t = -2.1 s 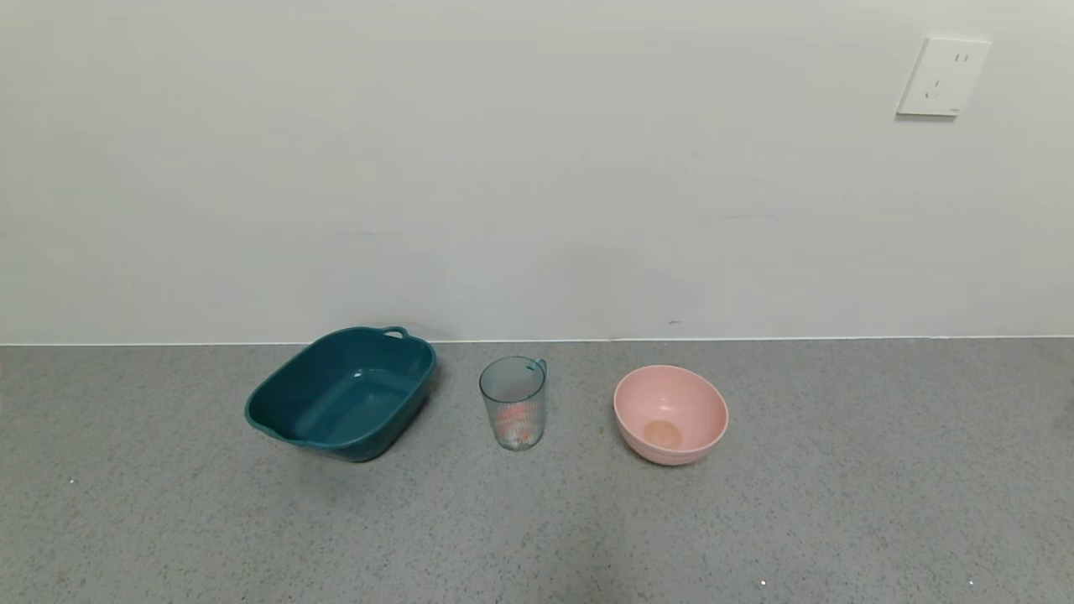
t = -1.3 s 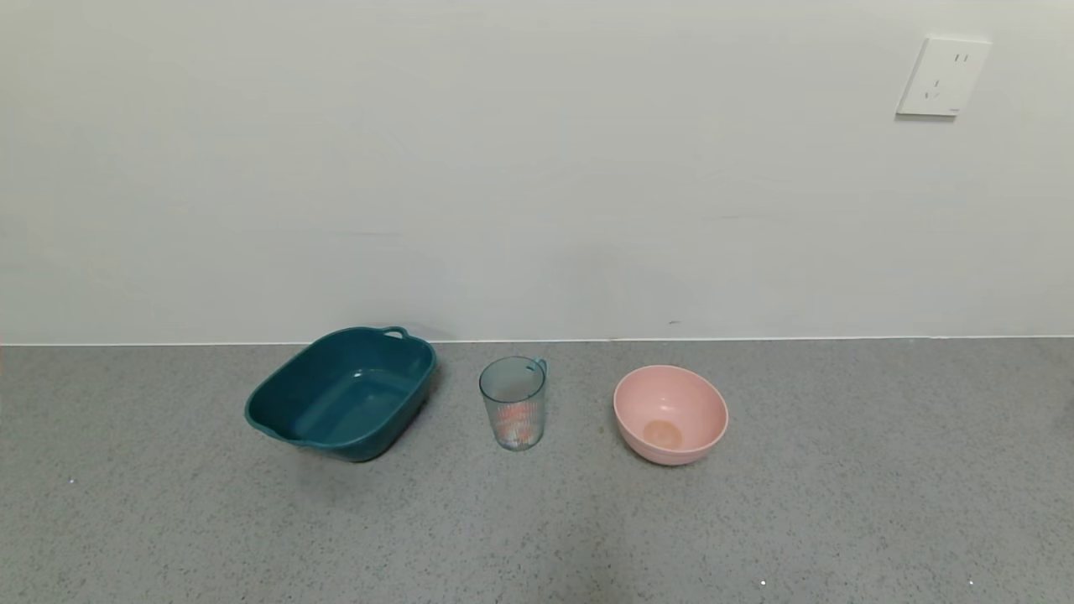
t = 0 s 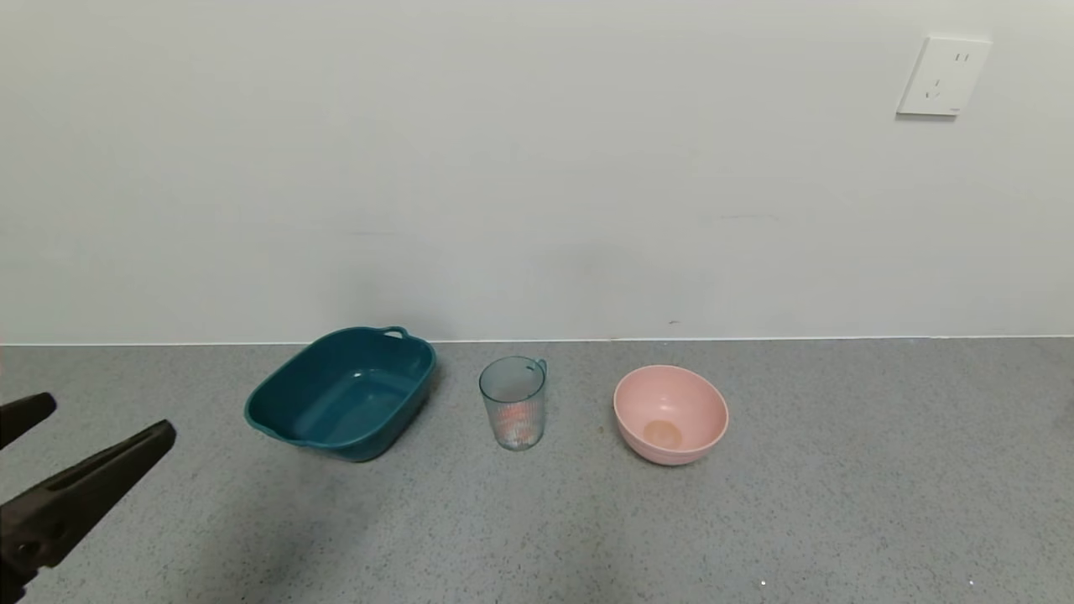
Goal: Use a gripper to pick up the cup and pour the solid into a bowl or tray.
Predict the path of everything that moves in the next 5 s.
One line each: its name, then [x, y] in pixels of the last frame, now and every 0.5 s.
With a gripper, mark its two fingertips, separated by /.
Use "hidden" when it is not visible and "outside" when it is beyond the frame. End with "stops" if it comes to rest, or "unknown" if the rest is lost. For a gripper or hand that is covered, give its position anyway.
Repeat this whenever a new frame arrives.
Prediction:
robot's left gripper: [40, 400]/[161, 421] [228, 386]/[323, 418] [312, 395]/[394, 426] [382, 401]/[457, 433] [433, 421]/[501, 455] [458, 420]/[523, 452] [472, 413]/[534, 442] [482, 402]/[542, 428] [491, 390]/[550, 414] [489, 384]/[546, 406] [495, 386]/[539, 403]

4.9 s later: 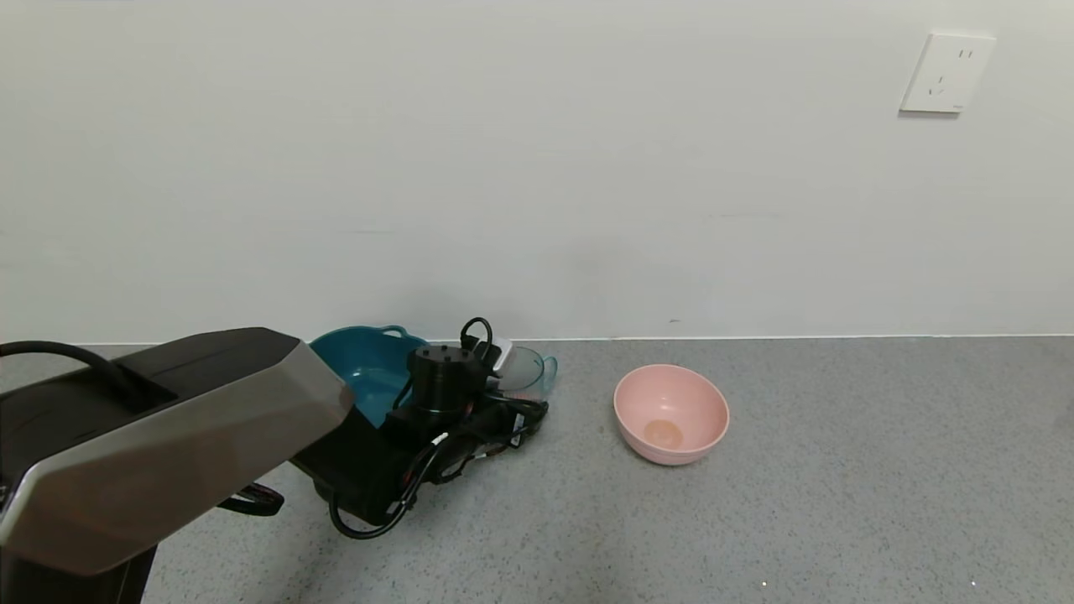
translucent teal cup: [519, 393] [516, 386] [487, 363] [443, 331] [391, 320] [338, 309] [303, 311] [294, 331] [282, 337] [280, 323] [290, 315]
small pink and white pieces: [520, 413] [518, 408] hidden hidden hidden [307, 319] [295, 325] [283, 339] hidden [297, 352] [328, 380]
robot's left gripper: [495, 386]/[539, 403] [493, 383]/[537, 400] [483, 367]/[529, 384] [418, 326]/[467, 342] [333, 288]/[385, 313] [295, 286]/[341, 323] [266, 287]/[298, 335] [274, 304]/[284, 356] [266, 308]/[261, 362] [267, 288]/[246, 338] [291, 288]/[257, 332]

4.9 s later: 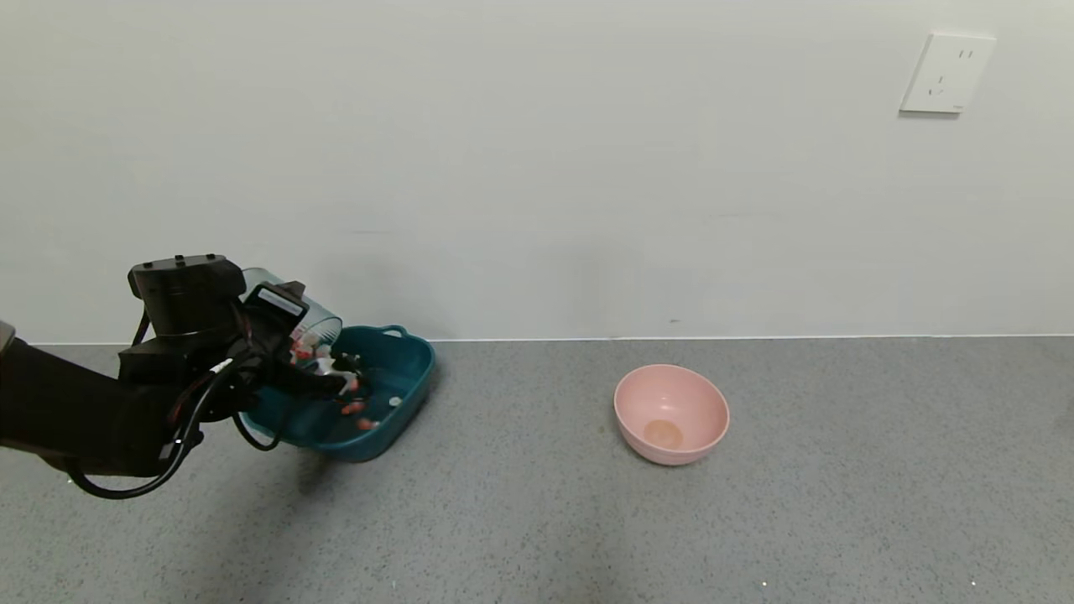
translucent teal cup: [290, 315] [287, 310] [282, 312] [276, 331] [292, 355] [335, 360] [398, 360] [451, 373] [466, 394] [481, 414] [490, 427]
small pink and white pieces: [324, 374] [353, 415] [356, 419] [356, 419] [356, 419] [356, 419] [356, 419] hidden hidden hidden [356, 419]
robot's left gripper: [290, 288]/[257, 333] [294, 283]/[252, 322] [290, 284]/[248, 325] [269, 301]/[247, 354] [248, 325]/[256, 386] [298, 340]/[332, 393] [361, 344]/[410, 385] [420, 368]/[475, 395] [446, 384]/[499, 406] [458, 415]/[507, 437] [461, 422]/[509, 443]

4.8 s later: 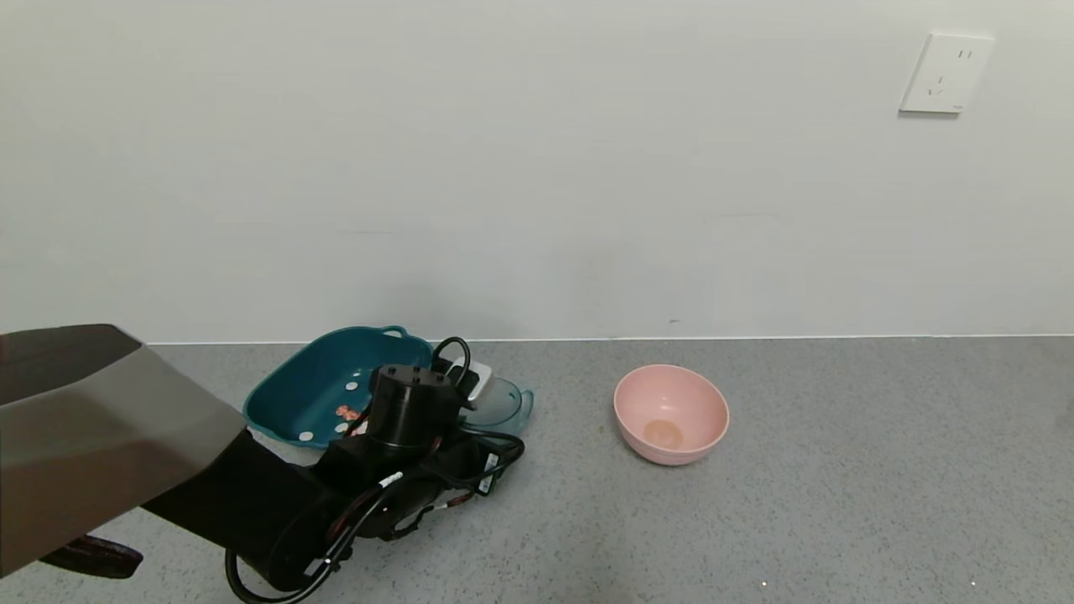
robot's left gripper: [461, 420]/[509, 441] [459, 424]/[514, 447] [457, 419]/[518, 444] [449, 418]/[514, 445] [411, 420]/[486, 451] [311, 441]/[407, 471] [188, 481]/[308, 508] [66, 536]/[198, 567] outside outside outside

